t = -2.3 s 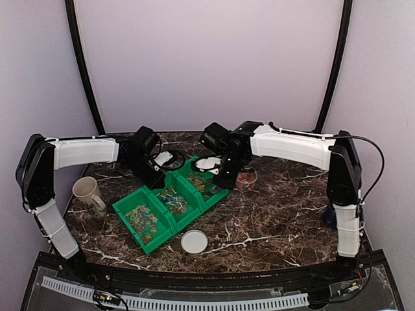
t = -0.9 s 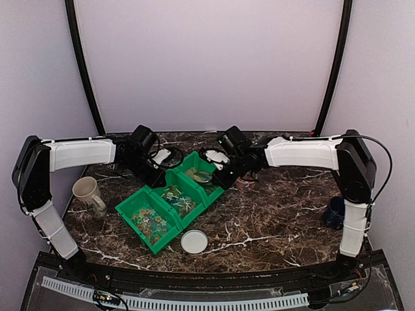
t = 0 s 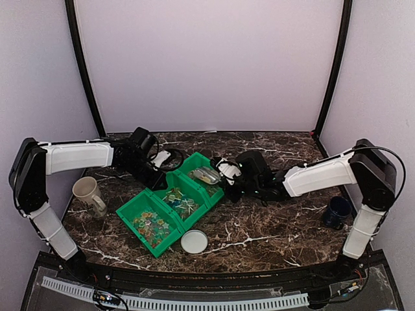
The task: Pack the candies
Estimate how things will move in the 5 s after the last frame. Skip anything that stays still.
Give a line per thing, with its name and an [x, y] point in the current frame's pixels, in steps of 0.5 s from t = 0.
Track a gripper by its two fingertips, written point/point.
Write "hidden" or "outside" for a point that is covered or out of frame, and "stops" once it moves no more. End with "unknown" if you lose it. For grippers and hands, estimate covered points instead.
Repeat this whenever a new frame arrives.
metal scoop: [211, 176] [223, 165] [247, 166] [259, 172] [258, 174] [258, 172] [250, 164] [228, 160] [217, 175] [212, 179] hidden
robot's right gripper: [220, 184]/[221, 183] [232, 176]/[233, 174] [259, 172]/[261, 171] [268, 180]/[270, 178] [269, 182]/[271, 181] [270, 180]/[271, 178] [267, 170]/[269, 169] [236, 168]/[237, 166] [229, 178]/[229, 176] [227, 180]/[228, 178] [219, 181]/[219, 179]

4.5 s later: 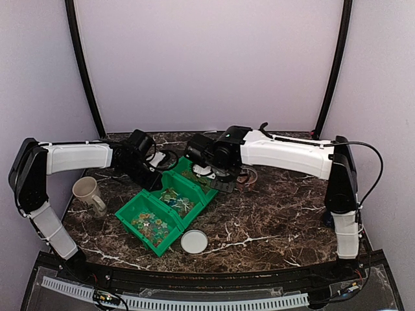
metal scoop: [211, 179] hidden [204, 187] [201, 184] [196, 179] [196, 179] [200, 177] [206, 167] [219, 155] [241, 158] [254, 169]
robot's right gripper: [227, 180]/[228, 178] [218, 181]/[218, 179] [215, 182]/[215, 180] [210, 182]/[211, 180] [204, 184]/[204, 183] [196, 186]/[197, 184] [206, 185]/[207, 184] [213, 180]/[214, 178] [223, 162]/[224, 160] [253, 165]/[255, 164] [267, 177]/[268, 176]

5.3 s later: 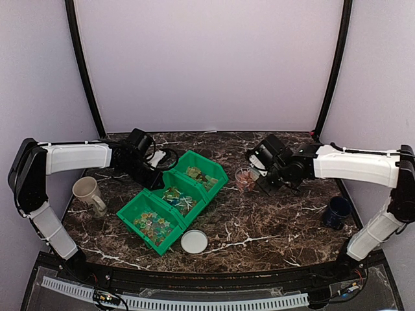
green three-compartment bin: [173, 201] [173, 201] [173, 201] [173, 201] [176, 201] [178, 187] [178, 184] [175, 190] [172, 198] [170, 204] [168, 206]
metal scoop: [256, 173] [254, 172] [254, 170] [246, 166] [219, 167] [231, 122] [230, 118] [222, 141] [214, 175] [204, 183] [199, 183]
robot's left gripper: [162, 186]/[164, 186] [162, 186]/[164, 186] [162, 186]/[164, 186] [163, 186]/[165, 187] [165, 186]/[166, 187] [164, 171]/[165, 172] [171, 172]/[172, 172] [161, 178]/[162, 178] [160, 185]/[162, 186] [161, 189]/[163, 189] [157, 192]/[159, 193]
robot's right gripper: [266, 180]/[267, 179] [264, 178]/[266, 176] [267, 176]/[269, 174] [258, 172]/[260, 171] [232, 170]/[233, 168] [247, 119]/[250, 118] [241, 126]/[243, 125] [232, 143]/[233, 141] [225, 174]/[225, 172] [214, 182]/[214, 180] [208, 187]/[208, 185]

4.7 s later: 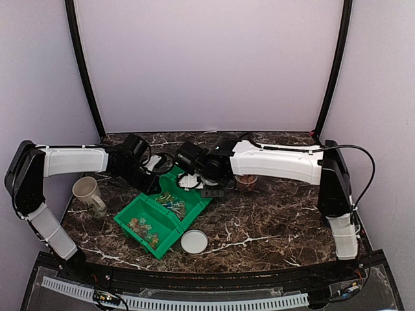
metal scoop: [202, 184] [198, 182] [196, 179] [199, 176] [206, 171] [215, 166] [228, 160] [242, 154] [257, 165] [261, 170] [261, 172]
robot's right gripper: [212, 185]/[212, 183] [207, 186]/[207, 184] [199, 185]/[200, 184] [207, 182]/[208, 181] [216, 177]/[217, 176] [222, 171]/[224, 169] [237, 167]/[239, 166] [251, 165]/[252, 164] [266, 173]/[267, 172] [269, 180]/[271, 179] [269, 180]/[271, 179]

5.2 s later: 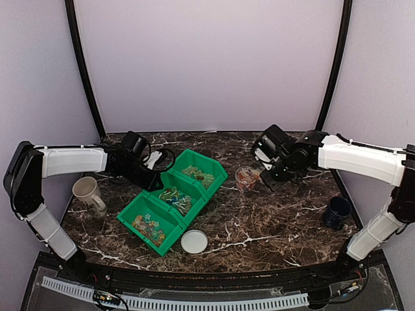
green three-compartment bin: [173, 200] [173, 200] [173, 200] [173, 200] [172, 194] [179, 181] [188, 166] [189, 161] [191, 163] stops
metal scoop: [261, 172] [261, 170] [261, 169] [261, 167] [265, 163] [265, 161] [271, 155] [277, 155] [275, 160] stops
robot's left gripper: [161, 186]/[163, 187] [161, 186]/[163, 187] [161, 186]/[163, 187] [161, 186]/[163, 187] [160, 179]/[162, 180] [165, 169]/[166, 170] [182, 149]/[183, 150] [183, 146]/[184, 147] [183, 148]/[184, 149] [185, 143]/[187, 145] [174, 129]/[189, 135]
robot's right gripper: [270, 180]/[272, 178] [272, 178]/[273, 177] [273, 178]/[275, 176] [268, 177]/[270, 176] [274, 174]/[276, 173] [270, 169]/[272, 168] [278, 168]/[280, 167] [282, 167]/[284, 166] [280, 173]/[282, 172] stops

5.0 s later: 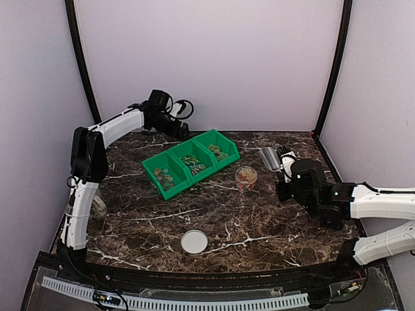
green three-compartment bin: [191, 164] [191, 164] [191, 164] [191, 164] [192, 164] [201, 160] [207, 157] stops
metal scoop: [272, 161] [270, 163] [267, 164] [267, 164] [267, 164] [268, 164] [269, 166] [271, 168] [269, 166] [265, 163] [261, 161]
robot's left gripper: [174, 129]/[189, 135] [151, 143]/[174, 141] [139, 161]/[160, 153] [142, 171]/[160, 165] [148, 175]/[156, 173] [156, 163]/[161, 163] [162, 156]/[169, 155] [157, 148]/[173, 144] [145, 143]/[166, 135] [135, 145]/[159, 141] [133, 151]/[157, 150]
robot's right gripper: [278, 174]/[280, 173] [276, 176]/[278, 175] [274, 177]/[276, 176] [274, 177]/[276, 176] [274, 177]/[276, 176] [275, 177]/[276, 176] [276, 178]/[278, 177] [279, 178]/[281, 178] [271, 175]/[273, 175] [265, 171]/[268, 170] [264, 174]/[268, 173]

